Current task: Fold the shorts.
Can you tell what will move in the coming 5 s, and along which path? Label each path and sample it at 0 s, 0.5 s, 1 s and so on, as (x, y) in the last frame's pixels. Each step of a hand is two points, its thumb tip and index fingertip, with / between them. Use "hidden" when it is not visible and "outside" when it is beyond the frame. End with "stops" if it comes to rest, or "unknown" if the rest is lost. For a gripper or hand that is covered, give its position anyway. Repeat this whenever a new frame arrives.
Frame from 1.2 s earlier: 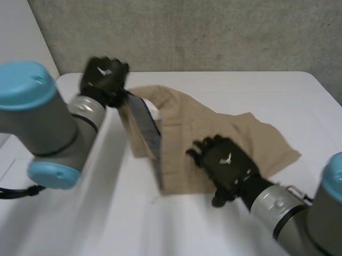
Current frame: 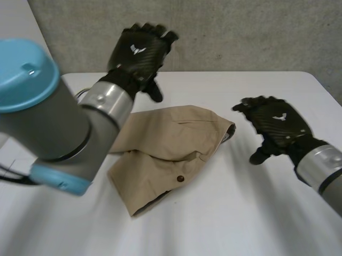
khaki shorts: (163, 151) (175, 149) (198, 145) (195, 142) (192, 137) (203, 145) (197, 144) (177, 106) (165, 73) (163, 146) (164, 148)
left robot hand: (159, 99)/(176, 36) (124, 154)/(139, 98) (122, 169)/(135, 117) (135, 183)/(144, 134) (155, 186)/(156, 143) (187, 173)/(180, 151) (158, 130)/(160, 114) (132, 94)/(139, 79) (114, 89)/(122, 61) (109, 180)/(124, 135) (97, 220)/(106, 190)
right robot hand: (253, 161)/(234, 109) (243, 135)/(230, 113) (258, 144)/(244, 106) (230, 177)/(220, 138) (224, 146)/(219, 128) (228, 135)/(219, 114) (233, 122)/(224, 101) (227, 91)/(220, 75) (230, 92)/(222, 74) (226, 179)/(217, 164) (233, 181)/(223, 165)

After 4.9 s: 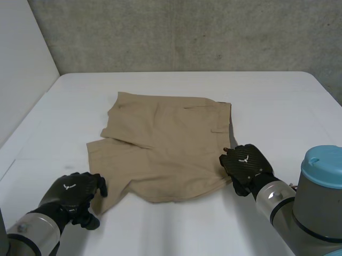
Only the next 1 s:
khaki shorts: (164, 148) (164, 147) (166, 136)
left robot hand: (95, 225)/(105, 193) (104, 204)/(112, 177) (100, 164)/(106, 149)
right robot hand: (233, 180)/(223, 164) (233, 182)/(223, 166) (234, 155)/(225, 139)

